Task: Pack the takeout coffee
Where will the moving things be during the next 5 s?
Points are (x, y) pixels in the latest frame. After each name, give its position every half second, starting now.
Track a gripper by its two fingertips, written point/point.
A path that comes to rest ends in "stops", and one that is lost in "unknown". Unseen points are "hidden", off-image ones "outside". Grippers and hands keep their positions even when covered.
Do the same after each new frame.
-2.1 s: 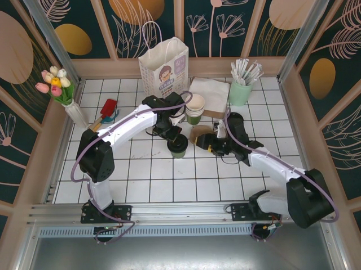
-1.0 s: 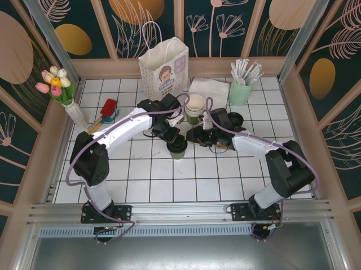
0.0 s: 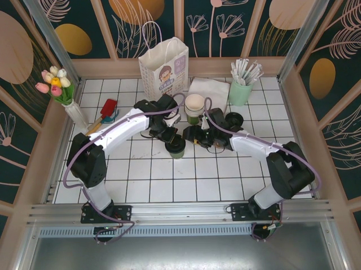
green coffee cup with black lid: (175, 146) (180, 151) (182, 155) (182, 150) (182, 148) (182, 146) (180, 146) (179, 146) stops
robot's left gripper: (169, 141)/(170, 141) (174, 144)/(175, 144) (176, 147)/(177, 147) (174, 143)/(175, 143) (175, 140)/(177, 140) (174, 142)/(175, 142) (173, 142)/(175, 142) (171, 138)/(177, 138) (158, 134)/(164, 132) (165, 140)/(167, 138) (166, 141)/(168, 140)

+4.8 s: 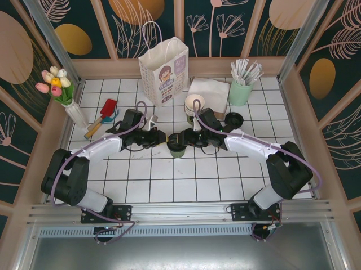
green coffee cup with black lid: (177, 145) (177, 145) (177, 145) (176, 145) (177, 145) (191, 154) (227, 148) (249, 138) (255, 118) (246, 104) (246, 104)
robot's left gripper: (166, 142)/(168, 141) (162, 135)/(164, 134) (141, 140)/(156, 133) (140, 147)/(156, 139) (143, 148)/(159, 140) (140, 143)/(156, 135) (137, 138)/(152, 128) (131, 138)/(147, 127) (129, 137)/(144, 126) (130, 137)/(145, 127) (132, 136)/(148, 126)
robot's right gripper: (179, 141)/(186, 142) (178, 141)/(187, 142) (175, 138)/(190, 140) (168, 142)/(187, 141) (169, 141)/(184, 141) (184, 150)/(198, 150) (222, 141)/(236, 148) (245, 130)/(258, 139) (252, 110)/(264, 119) (243, 96)/(254, 105) (242, 95)/(255, 105)

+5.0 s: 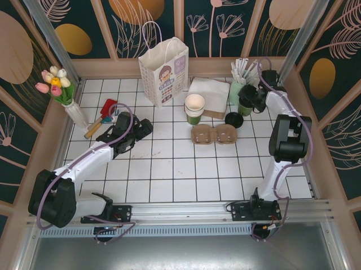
white printed paper bag: (164, 71) (164, 71) (164, 71) (164, 71) (164, 71) (164, 72) (163, 74) (159, 90) (155, 113) (162, 126) (168, 127)
robot's left gripper: (132, 136)/(148, 126) (132, 135)/(148, 125) (138, 95)/(154, 83) (138, 74)/(153, 62) (142, 68)/(147, 64) (142, 68)/(149, 64) (146, 69)/(147, 69) (137, 86)/(137, 86) (128, 108)/(129, 108) (136, 127)/(136, 127) (141, 127)/(151, 124)
robot's right gripper: (242, 95)/(255, 105) (241, 95)/(256, 105) (241, 92)/(259, 101) (235, 112)/(252, 121) (237, 114)/(254, 123) (248, 115)/(264, 128) (253, 118)/(268, 132) (235, 126)/(252, 136) (215, 131)/(232, 135) (207, 136)/(224, 137) (207, 135)/(219, 137)

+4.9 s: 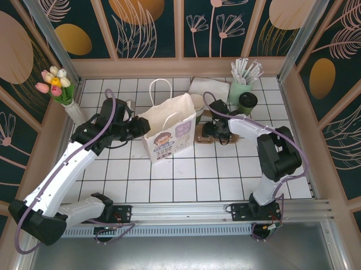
white printed paper bag: (168, 127) (167, 127) (167, 127) (168, 127) (167, 127) (167, 128) (167, 129) (168, 130) (171, 132) (174, 135) (177, 138)
brown cardboard cup carrier: (217, 134) (216, 134) (217, 132) (224, 118) (213, 89) (178, 85) (167, 97) (169, 106) (172, 113) (176, 119) (180, 126)
robot's left gripper: (144, 128)/(149, 126) (126, 115)/(147, 112) (128, 114)/(149, 115) (142, 115)/(159, 119) (131, 109)/(151, 112) (129, 118)/(145, 111) (135, 126)/(144, 122) (143, 126)/(144, 125) (148, 127)/(149, 127) (151, 135)/(152, 134) (149, 132)/(151, 130)
robot's right gripper: (207, 134)/(220, 136) (208, 135)/(220, 136) (211, 132)/(218, 132) (228, 117)/(235, 119) (211, 86)/(217, 87) (173, 80)/(178, 80) (164, 95)/(168, 96) (166, 104)/(171, 105) (175, 115)/(181, 116) (174, 125)/(181, 125) (181, 127)/(188, 126)

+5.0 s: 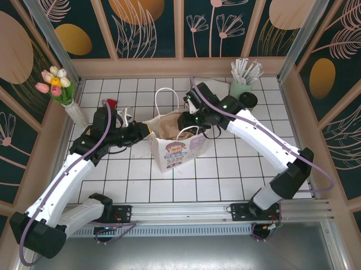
white printed paper bag: (177, 138) (178, 137) (178, 135) (177, 135) (178, 136) (180, 139) (178, 141) (177, 142) (176, 142) (174, 143) (172, 145)
brown cardboard cup carrier: (180, 126) (177, 126) (175, 125) (174, 123) (175, 125) (176, 130) (177, 133) (176, 133) (175, 134) (173, 135) (171, 137)
robot's left gripper: (149, 132)/(151, 130) (152, 132)/(155, 130) (146, 119)/(155, 123) (171, 122)/(176, 130) (190, 144)/(190, 144) (185, 140)/(185, 143) (140, 100)/(160, 114) (139, 93)/(157, 95) (156, 91)/(157, 92) (152, 93)/(152, 93) (149, 94)/(150, 94)
robot's right gripper: (181, 126)/(188, 126) (178, 129)/(184, 129) (176, 128)/(183, 127) (173, 126)/(180, 126) (173, 126)/(181, 127) (173, 133)/(181, 133) (173, 135)/(180, 135) (172, 136)/(179, 135) (172, 136)/(179, 136) (170, 138)/(177, 137) (169, 141)/(176, 139)

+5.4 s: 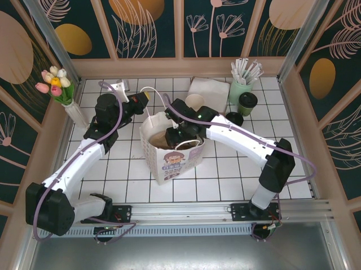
brown cardboard cup carrier: (171, 139) (172, 142) (170, 142) (170, 142) (171, 143) (172, 145) (173, 147) stops
robot's left gripper: (146, 93)/(147, 93) (145, 92)/(145, 92) (147, 95)/(147, 95) (146, 94)/(146, 94) (147, 94)/(148, 94) (149, 91)/(150, 91) (150, 93)/(150, 93) (149, 87)/(149, 86) (150, 90)/(151, 90) (151, 91)/(151, 91) (153, 91)/(153, 91)
robot's right gripper: (170, 141)/(177, 140) (170, 146)/(175, 144) (169, 142)/(174, 139) (168, 148)/(173, 145) (171, 147)/(176, 145) (173, 149)/(179, 148) (172, 151)/(181, 149) (169, 153)/(184, 150) (167, 148)/(179, 144) (175, 156)/(179, 155) (174, 157)/(179, 155)

